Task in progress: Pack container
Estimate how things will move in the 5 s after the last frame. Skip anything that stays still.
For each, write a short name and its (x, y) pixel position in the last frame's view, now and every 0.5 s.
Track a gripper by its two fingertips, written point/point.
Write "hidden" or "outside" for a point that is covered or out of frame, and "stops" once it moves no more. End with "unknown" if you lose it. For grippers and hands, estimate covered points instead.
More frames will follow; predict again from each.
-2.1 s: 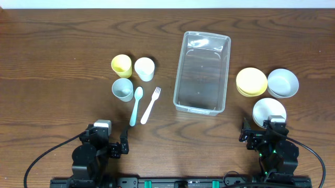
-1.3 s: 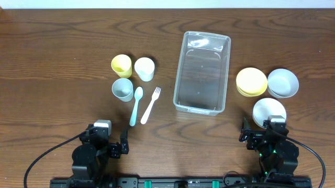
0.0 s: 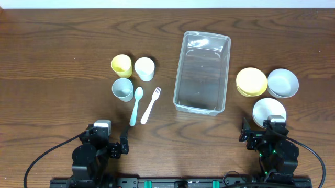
white bowl: (269, 113) (269, 113) (269, 113) (269, 113) (269, 113) (269, 113) (269, 115) (270, 118) (259, 97) (226, 65) (205, 55)
robot's left gripper: (99, 123)/(126, 127) (99, 123)/(126, 127) (103, 122)/(129, 126) (104, 118)/(130, 120) (100, 91)/(128, 91) (101, 94)/(129, 94) stops
robot's right gripper: (244, 119)/(270, 120) (243, 118)/(269, 121) (236, 119)/(258, 120) (239, 109)/(265, 108) (241, 84)/(266, 89) (271, 90)/(295, 104) (274, 115)/(290, 130) (278, 133)/(278, 133) (285, 103)/(285, 103) (231, 66)/(231, 66) (213, 53)/(220, 54)

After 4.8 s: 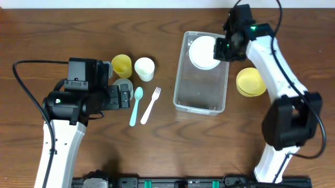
white bowl: (206, 53) (205, 57) stops
grey bowl: hidden hidden (283, 83) (283, 83) (285, 82) (275, 78) (243, 68) (211, 58) (204, 57) stops
yellow bowl: (251, 82) (251, 82) (251, 82) (251, 82) (251, 82) (251, 82) (251, 82) (251, 82) (251, 82) (251, 82) (256, 72)
robot's right gripper: (218, 55)/(218, 55) (219, 49)/(231, 50) (295, 59)/(311, 69) (293, 82)/(307, 94) (292, 95)/(292, 96) (314, 67)/(314, 67) (230, 46)/(230, 46) (213, 52)/(220, 55) (259, 50)/(275, 58) (261, 85)/(275, 93) (266, 86)/(266, 86)

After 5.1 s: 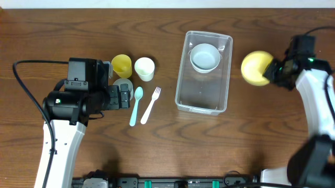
yellow bowl: (258, 68) (215, 54) (204, 54) stops
grey cup: (123, 90) (123, 90) (123, 90) (123, 90) (123, 90) (123, 90) (121, 89) (122, 81) (186, 72) (201, 84) (202, 87)
robot's left gripper: (102, 94)/(129, 94) (102, 94)/(129, 94) (102, 94)/(129, 94) (102, 93)/(129, 92) (100, 89)/(127, 85) (94, 88)/(115, 80) (108, 96)/(118, 93) (111, 92)/(111, 91) (188, 65)/(189, 65) (192, 85)/(193, 86) (187, 73)/(197, 76)
robot's right gripper: (271, 73)/(271, 73) (224, 52)/(224, 52) (210, 55)/(218, 58) (282, 54)/(301, 69) (294, 75)/(313, 95) stops

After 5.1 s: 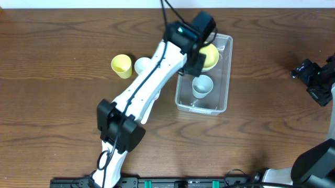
yellow cup: (122, 66) (122, 66) (122, 66) (118, 56) (192, 67) (204, 86) stops
robot's left gripper: (180, 64)/(194, 69) (109, 50)/(127, 48) (112, 71)/(121, 69) (111, 59)/(112, 59) (185, 66)/(185, 66) (191, 82)/(198, 86) (147, 51)/(169, 57) (121, 79)/(139, 78) (132, 85)/(137, 85) (125, 64)/(142, 62) (137, 74)/(151, 72)

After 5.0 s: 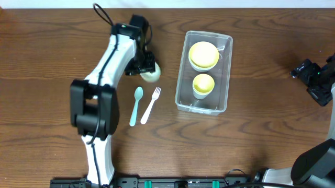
white cup: (150, 72) (151, 75) (173, 74) (200, 75) (202, 81) (205, 83) stops
light blue spoon: (136, 106) (136, 106) (136, 106) (136, 106) hidden (136, 106) (136, 106) (135, 107) (135, 104) (145, 74) (166, 81)
robot's left gripper: (137, 74)/(151, 72) (143, 76)/(145, 75) (151, 54)/(152, 54) (194, 74)/(194, 74) (183, 77)/(198, 86) (122, 59)/(146, 64) (119, 103)/(138, 105) (128, 108)/(141, 109) (131, 114)/(133, 114) (153, 71)/(155, 72) (191, 83)/(193, 83)

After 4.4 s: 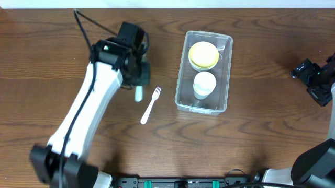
light blue spoon: (141, 73) (162, 80) (183, 86) (187, 88) stops
white fork: (151, 105) (151, 105) (151, 105) (151, 105) (151, 105) (151, 105) (148, 109) (149, 110) (149, 110) (149, 110) (157, 76)
robot's left gripper: (141, 77)/(143, 77) (190, 80)/(192, 81) (182, 80)/(193, 82) (137, 78)/(152, 79) (137, 108)/(150, 111) (141, 109)/(152, 112) (143, 114)/(145, 115) (146, 82)/(149, 82) (142, 107)/(155, 111) (148, 108)/(150, 109) (158, 73)/(160, 74)

